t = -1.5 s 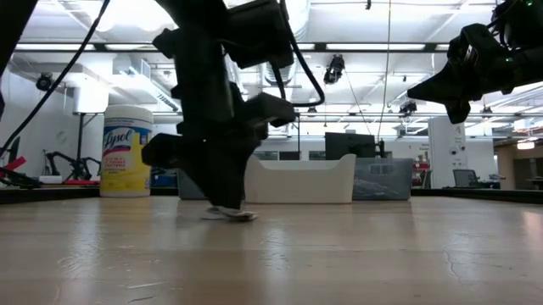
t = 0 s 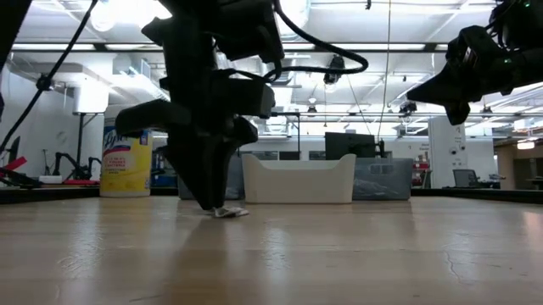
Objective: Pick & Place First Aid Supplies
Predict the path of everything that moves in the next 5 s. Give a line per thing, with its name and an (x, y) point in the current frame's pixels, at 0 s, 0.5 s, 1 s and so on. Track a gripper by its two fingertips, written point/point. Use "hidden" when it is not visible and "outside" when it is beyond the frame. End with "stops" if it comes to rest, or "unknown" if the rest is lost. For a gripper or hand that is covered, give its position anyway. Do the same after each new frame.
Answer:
flat bandage packet: (230, 211) (239, 209) (249, 208) (256, 209) (256, 209) (256, 209) (257, 210) (259, 212) (276, 185) (303, 112) (295, 138)
flat bandage packet: (227, 214) (235, 214) (243, 213) (244, 214) (244, 214) (244, 214) (245, 214) (251, 215) (259, 215) stops
robot's left gripper: (218, 209)/(210, 211) (220, 221)/(212, 224) (240, 208)/(240, 208) (292, 143)/(292, 143) (266, 170)/(266, 167) (290, 186)/(291, 184) (277, 202)/(277, 202) (252, 274)/(251, 278) (285, 226)/(285, 226) (326, 88)/(326, 88) (296, 147)/(296, 147)
robot's right gripper: (406, 98)/(406, 98) (406, 101)/(406, 101) (405, 105)/(405, 105) stops

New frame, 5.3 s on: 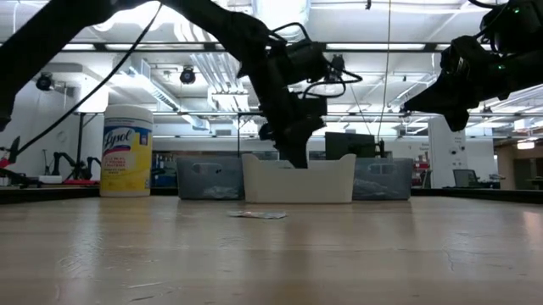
flat bandage packet: (258, 215) (258, 215) (258, 215) (258, 215) (258, 215) (256, 215) (266, 213) (309, 172) (315, 125) (305, 136) hidden
robot's left gripper: (304, 173)/(304, 173) (308, 185)/(309, 186) (312, 157)/(319, 155) (308, 142)/(306, 138) (278, 179)/(274, 180) (264, 217)/(259, 221) (267, 219)/(266, 220) (300, 191)/(300, 191) (326, 108)/(326, 108) (310, 134)/(310, 134) (301, 176)/(301, 176)

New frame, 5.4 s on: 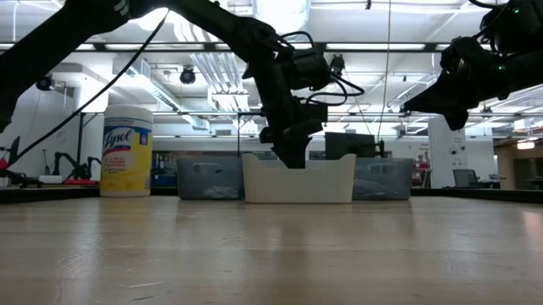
robot's left gripper: (300, 178)/(302, 179) (294, 113)/(298, 111) (241, 93)/(244, 89) (179, 77)/(180, 71) (159, 90)/(159, 84) (142, 93)/(142, 87) (130, 111)/(129, 106) (127, 119)/(126, 115) stops
robot's right gripper: (404, 109)/(404, 109) (404, 109)/(404, 109) (404, 109)/(404, 109) (404, 111)/(404, 111) (401, 104)/(401, 104) (399, 97)/(399, 97) (398, 77)/(398, 77) (423, 69)/(423, 69) (416, 95)/(416, 95) stops

